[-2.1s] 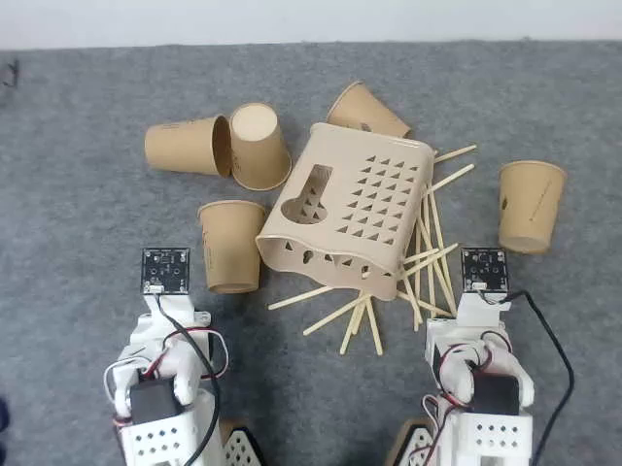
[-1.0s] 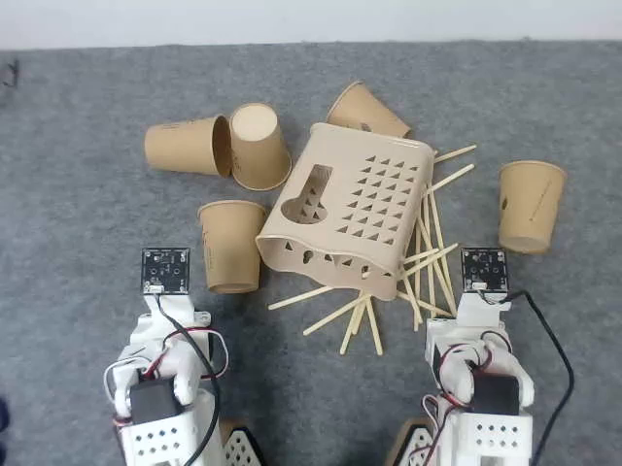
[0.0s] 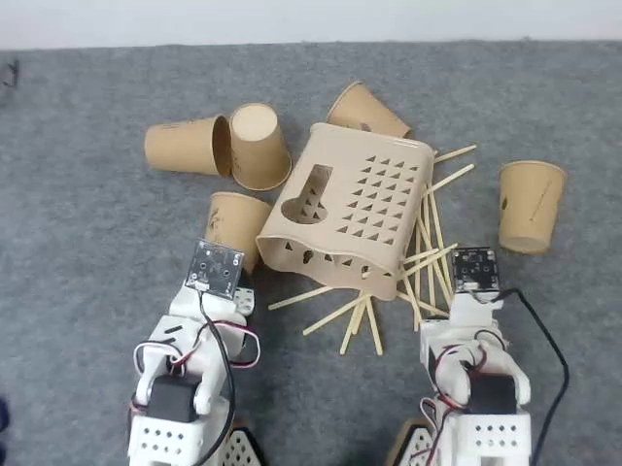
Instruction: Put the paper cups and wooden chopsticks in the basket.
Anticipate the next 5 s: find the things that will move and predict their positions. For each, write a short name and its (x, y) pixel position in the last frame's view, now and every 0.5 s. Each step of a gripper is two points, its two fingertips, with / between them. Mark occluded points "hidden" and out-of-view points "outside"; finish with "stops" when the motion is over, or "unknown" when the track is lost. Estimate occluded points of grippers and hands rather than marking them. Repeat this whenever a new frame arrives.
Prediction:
beige plastic basket: (347, 210) (347, 210) (347, 210) (347, 210) (347, 210) (350, 205) (357, 195) (365, 184) (365, 169) (365, 168) (366, 164)
brown paper cup: (367, 120) (367, 120) (367, 120) (367, 120) (367, 120) (372, 114) (385, 98) (397, 82) stops
wooden chopstick: (354, 279) (354, 279) (354, 279) (354, 279) (354, 279) (357, 274) (365, 263) (373, 253) (369, 244) stops
wooden chopstick: (380, 289) (377, 290) (377, 290) (377, 290) (377, 290) (378, 286) (382, 276) (385, 266) (381, 259) stops
left gripper: (219, 270)/(226, 272) (218, 264)/(225, 267) (218, 264)/(225, 267) (215, 260)/(225, 264) (236, 240)/(250, 254) (281, 218)/(299, 245) (306, 214)/(324, 241) (331, 210)/(348, 237) (337, 197)/(349, 217) (337, 187)/(353, 213) (330, 176)/(340, 189)
right gripper: (457, 286)/(465, 286) (439, 288)/(448, 287) (499, 262)/(511, 265) (500, 251)/(529, 258) (491, 256)/(525, 262) stops

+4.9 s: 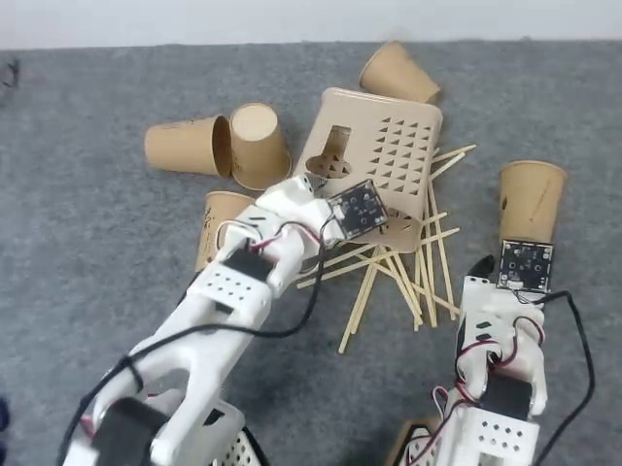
beige plastic basket: (365, 168) (370, 149) (375, 115) (325, 180) (275, 245) (262, 242) (249, 238) (239, 236) stops
brown paper cup: (230, 237) (230, 237) (230, 237) (171, 242) (111, 248) hidden hidden hidden hidden hidden hidden
brown paper cup: (398, 79) (398, 79) (427, 49) (413, 65) (399, 80) (396, 89) (393, 98) (390, 105) stops
wooden chopstick: (365, 247) (370, 235) (372, 233) (378, 251) (384, 270) stops
wooden chopstick: (378, 258) (388, 248) (377, 246) (380, 261) (384, 277) stops
left gripper: (328, 182)/(339, 196) (336, 155)/(342, 163) (336, 150)/(342, 158) (296, 170)/(303, 178) (256, 189)/(263, 197) outside outside outside outside outside outside

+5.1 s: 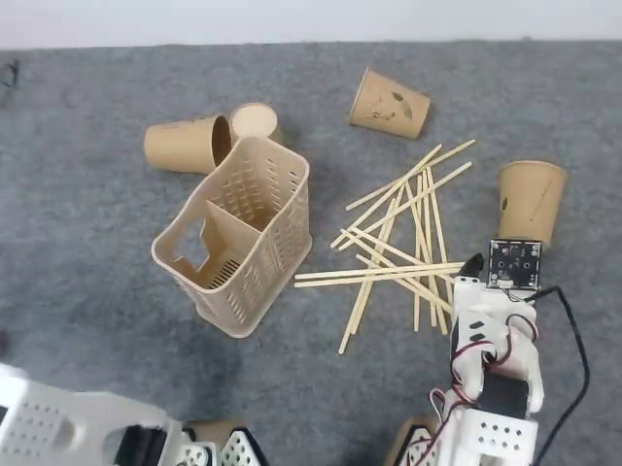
beige plastic basket: (239, 236) (239, 236) (239, 236) (239, 236) (239, 236) (241, 236) (245, 238) stops
brown paper cup: hidden (2, 329) (49, 272) (116, 250) (125, 276) (145, 296) (160, 289) (175, 282) (178, 300) (171, 310) (168, 310)
left gripper: outside outside (8, 249)/(19, 255) (70, 219)/(82, 226) (56, 245)/(71, 249) (87, 287)/(98, 293) (120, 262)/(129, 268) (152, 236)/(160, 243) (142, 274)/(155, 281) (110, 287)/(133, 294) (104, 294)/(138, 303)

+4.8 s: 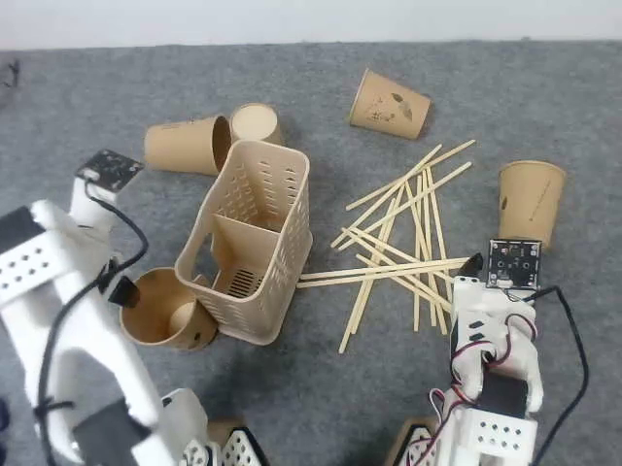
beige plastic basket: (249, 242) (249, 242) (249, 242) (249, 242) (249, 242) (249, 242) (249, 242) (249, 242) (249, 242) (242, 241) (209, 234)
brown paper cup: (168, 310) (168, 310) (164, 298) (128, 261) (155, 211) (192, 214) (233, 213) (233, 239) (232, 254) (225, 254) (189, 254)
left gripper: (100, 291)/(136, 300) (111, 299)/(141, 307) (127, 282)/(138, 287) (94, 245)/(105, 249) (115, 175)/(126, 183) (142, 172)/(153, 179) (177, 182)/(189, 183) (162, 220)/(189, 222) (145, 241)/(192, 239) (168, 252)/(216, 253) (144, 249)/(178, 252)

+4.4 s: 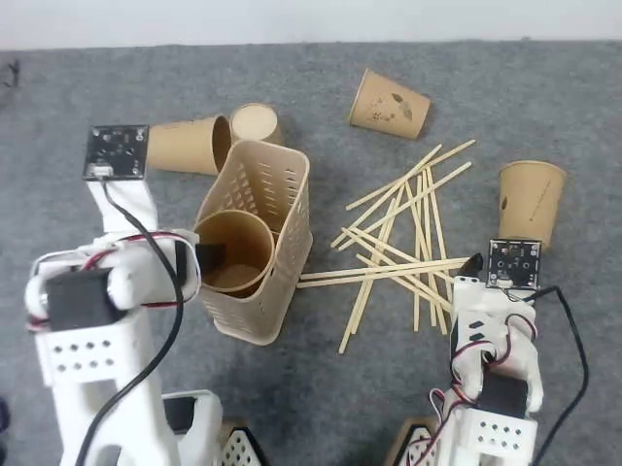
beige plastic basket: (249, 242) (216, 236) (183, 229) (150, 223) (149, 216) (148, 212) (143, 206) (129, 201) (128, 201) (125, 201) (122, 201)
brown paper cup: (232, 254) (196, 254) (160, 253) (124, 252) (123, 237) (122, 226) (117, 216) (104, 211) (100, 209) (94, 208) (88, 207)
left gripper: (173, 252)/(224, 253) (149, 250)/(186, 252) (125, 247)/(148, 251) (101, 244)/(111, 249) (100, 231)/(112, 237) (98, 222)/(112, 228) (90, 213)/(112, 220) (70, 199)/(112, 212) (61, 201)/(113, 217) (38, 259)/(84, 268) (14, 317)/(56, 319)
right gripper: (480, 253)/(515, 259) (480, 253)/(515, 259) (480, 253)/(515, 259) (480, 253)/(515, 259) (480, 253)/(515, 259) (480, 253)/(515, 259) (479, 254)/(514, 259) (472, 255)/(507, 259) (468, 253)/(503, 255) (445, 240)/(484, 234) (421, 227)/(465, 213)

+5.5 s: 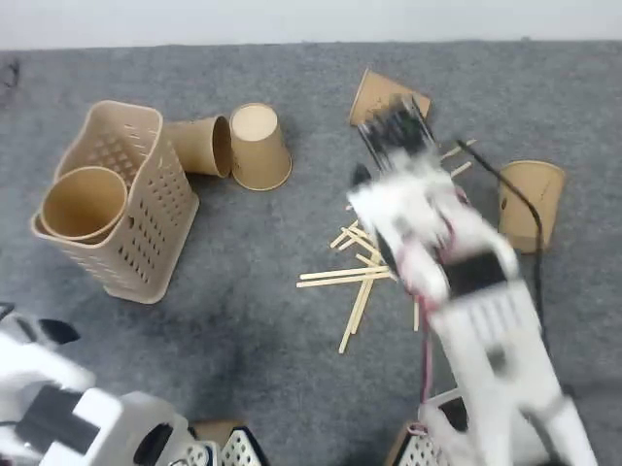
brown paper cup: (259, 148) (259, 148) (259, 147) (263, 149) (275, 158) (287, 167) (299, 175) (307, 187) (312, 200) stops
left gripper: (34, 335)/(79, 336) (74, 353)/(102, 347) (76, 352)/(103, 347) stops
right gripper: (360, 165)/(413, 144) (289, 136)/(330, 112) (251, 163)/(291, 133) (258, 175)/(291, 147) (269, 178)/(302, 152) (280, 182)/(313, 158) (290, 192)/(324, 168) (284, 223)/(318, 193) (271, 248)/(304, 212) (284, 219)/(319, 189) (286, 219)/(318, 191)

